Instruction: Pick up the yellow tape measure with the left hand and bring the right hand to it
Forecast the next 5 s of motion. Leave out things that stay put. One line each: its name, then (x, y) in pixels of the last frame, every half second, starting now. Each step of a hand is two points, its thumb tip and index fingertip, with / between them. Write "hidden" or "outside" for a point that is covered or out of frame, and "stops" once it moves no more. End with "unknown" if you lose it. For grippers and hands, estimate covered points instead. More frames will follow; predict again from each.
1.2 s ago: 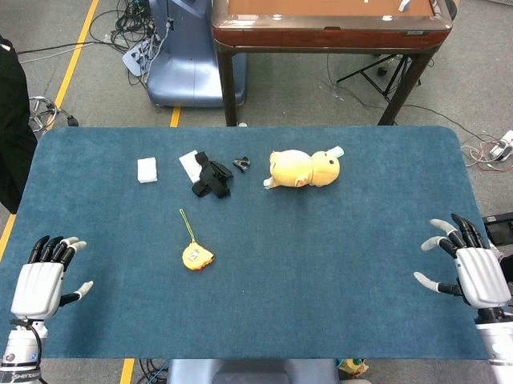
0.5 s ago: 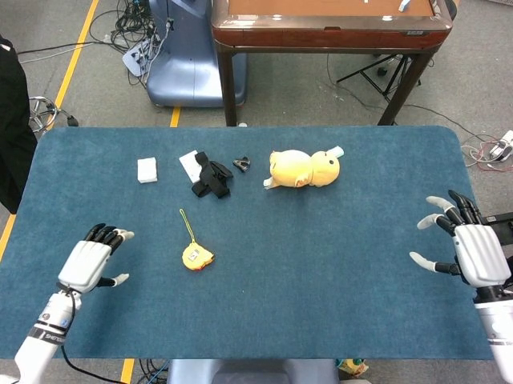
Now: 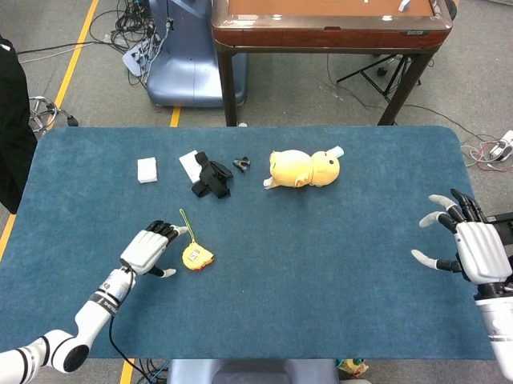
yellow tape measure: (196, 257) (196, 257) (195, 259) (194, 264) (195, 265) (194, 268) (193, 270) (194, 269) (195, 252) (202, 240) (212, 239)
left robot hand: (175, 270)/(188, 229) (181, 274)/(198, 236) (180, 279)/(197, 243) (181, 282)/(197, 248) (190, 284)/(204, 250) (190, 285)/(203, 254) (187, 285)/(199, 255) (190, 284)/(200, 255) (193, 268)/(200, 237) (201, 257)/(205, 224) (211, 257)/(216, 223)
right robot hand: (412, 250)/(420, 225) (415, 253)/(424, 227) (416, 254)/(425, 229) (416, 256)/(425, 231) (420, 258)/(429, 233) (421, 258)/(431, 234) (421, 258)/(430, 234) (420, 258)/(429, 233) (380, 256)/(384, 230) (327, 252)/(326, 225) (279, 245)/(277, 219)

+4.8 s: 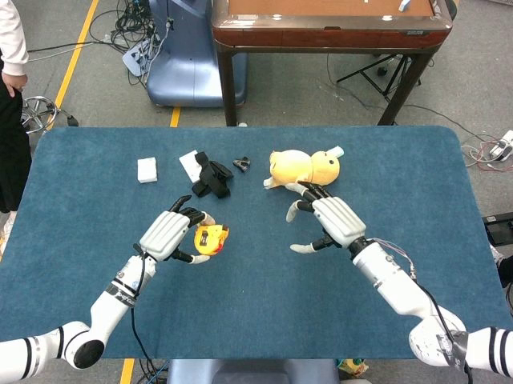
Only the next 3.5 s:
yellow tape measure: (210, 239) (216, 238) (222, 238) (226, 237) (225, 236) (214, 231) stops
left robot hand: (209, 257)/(213, 223) (215, 257)/(220, 222) (221, 256)/(226, 222) (225, 256)/(230, 221) (224, 255)/(228, 220) (214, 249)/(217, 215) stops
right robot hand: (291, 246)/(289, 221) (262, 243)/(260, 217) (248, 242)/(245, 217) (241, 244)/(239, 220) (240, 247)/(238, 223) (244, 247)/(244, 229) (247, 235)/(251, 226) (248, 225)/(251, 221)

